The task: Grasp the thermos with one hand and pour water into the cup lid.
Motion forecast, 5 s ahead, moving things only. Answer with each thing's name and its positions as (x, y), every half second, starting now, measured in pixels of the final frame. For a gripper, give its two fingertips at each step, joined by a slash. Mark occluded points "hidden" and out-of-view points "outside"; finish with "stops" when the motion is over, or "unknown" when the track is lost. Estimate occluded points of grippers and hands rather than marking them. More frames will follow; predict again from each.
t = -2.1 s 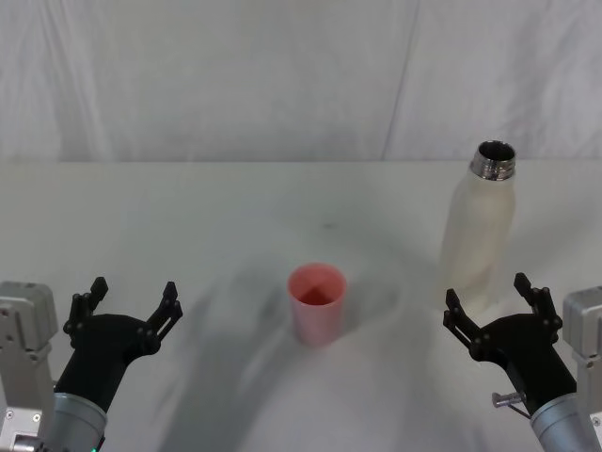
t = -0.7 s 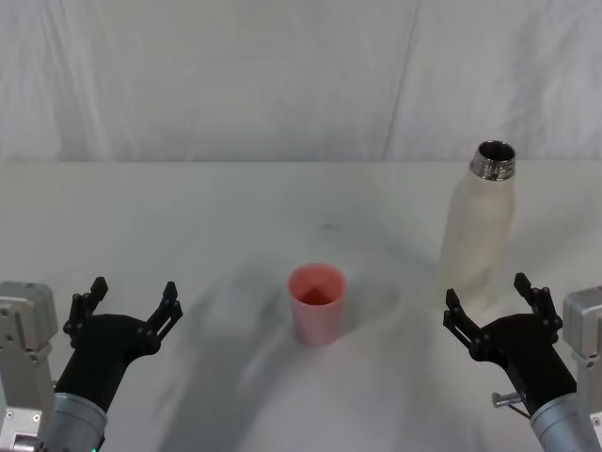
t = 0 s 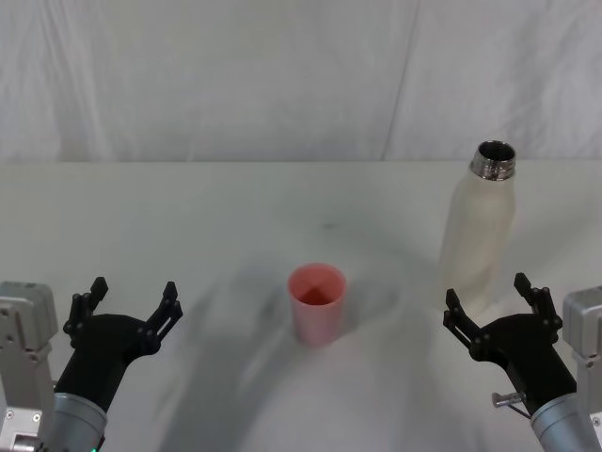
robot's right gripper: (451, 287)/(515, 274) (451, 287)/(515, 274) (449, 288)/(514, 274) (450, 288)/(512, 278) (454, 286)/(511, 279) (446, 282)/(501, 273) (448, 277)/(504, 267) (449, 268)/(504, 257) (444, 257)/(498, 246) (439, 249)/(492, 239) (438, 246)/(491, 237)

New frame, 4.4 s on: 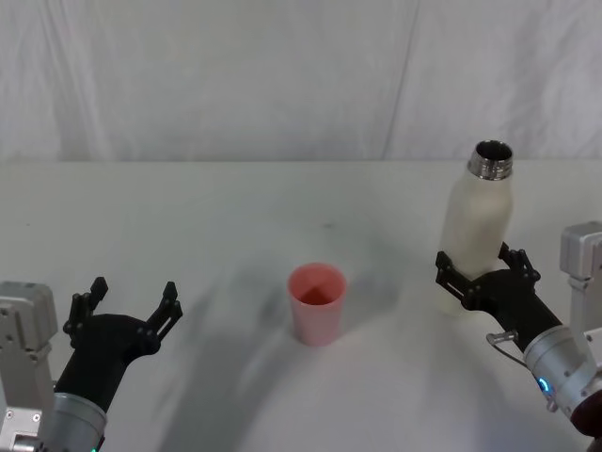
cream thermos bottle: (475, 230) (475, 230) (476, 230) (476, 230) (476, 231) (470, 230) (464, 228) (457, 231) (451, 237) stops
robot's right gripper: (440, 250)/(493, 240) (438, 246)/(491, 237) (439, 246)/(490, 237) (440, 246)/(490, 237) (440, 247)/(491, 237) (439, 251)/(492, 234) (440, 251)/(493, 223) (438, 258)/(486, 220) (440, 262)/(482, 218) stops

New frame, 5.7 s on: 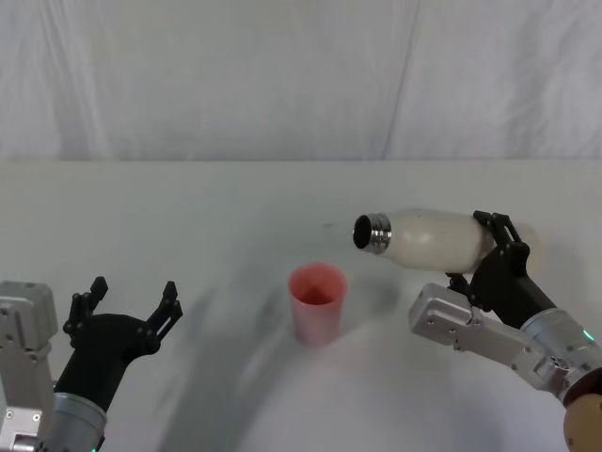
cream thermos bottle: (449, 242) (443, 245) (438, 249) (437, 250) (436, 248) (434, 245) (434, 243) (434, 241) (432, 240) stops
robot's right gripper: (446, 260)/(477, 212) (440, 261)/(469, 213) (437, 265)/(463, 217) (437, 266)/(460, 217) (438, 264)/(459, 215) (436, 259)/(456, 210) (436, 258)/(455, 208) (437, 255)/(454, 206) (435, 254)/(450, 205) (434, 250)/(449, 201) (434, 249)/(449, 200)

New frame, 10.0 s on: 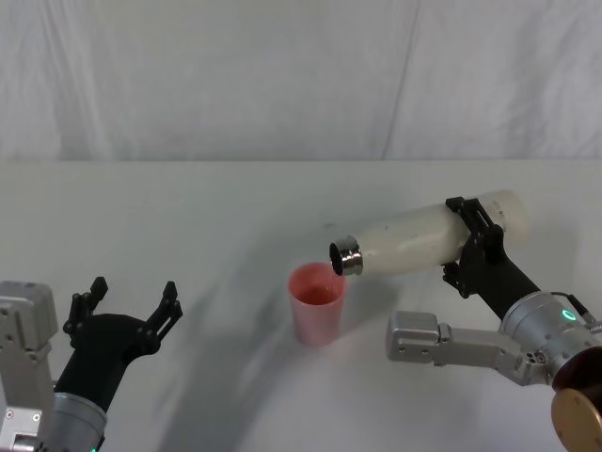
cream thermos bottle: (433, 234) (433, 234) (433, 234) (429, 235) (428, 234) (441, 219) (458, 208) (467, 205) (472, 204) (479, 204) (479, 208)
robot's right gripper: (436, 248)/(450, 199) (437, 248)/(450, 199) (437, 249)/(451, 199) (431, 251)/(448, 201) (425, 252)/(452, 201) (430, 241)/(471, 195) (433, 229)/(484, 190) (439, 229)/(494, 196) (442, 234)/(497, 203) (446, 227)/(502, 202) (443, 231)/(497, 210)

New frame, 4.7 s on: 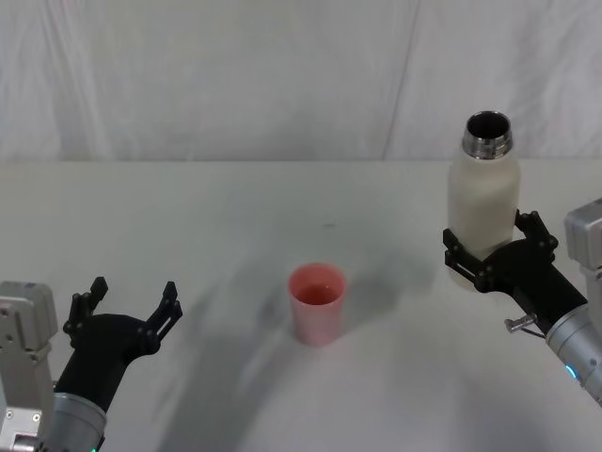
cream thermos bottle: (483, 203) (476, 210) (474, 214) (472, 216) (468, 223) (465, 227) (469, 234) (473, 238) stops
robot's right gripper: (447, 227)/(502, 204) (438, 234)/(492, 214) (437, 239)/(489, 221) (432, 239)/(482, 222) (429, 246)/(479, 230) (427, 247)/(477, 233) (432, 254)/(482, 240) (436, 257)/(486, 244) stops

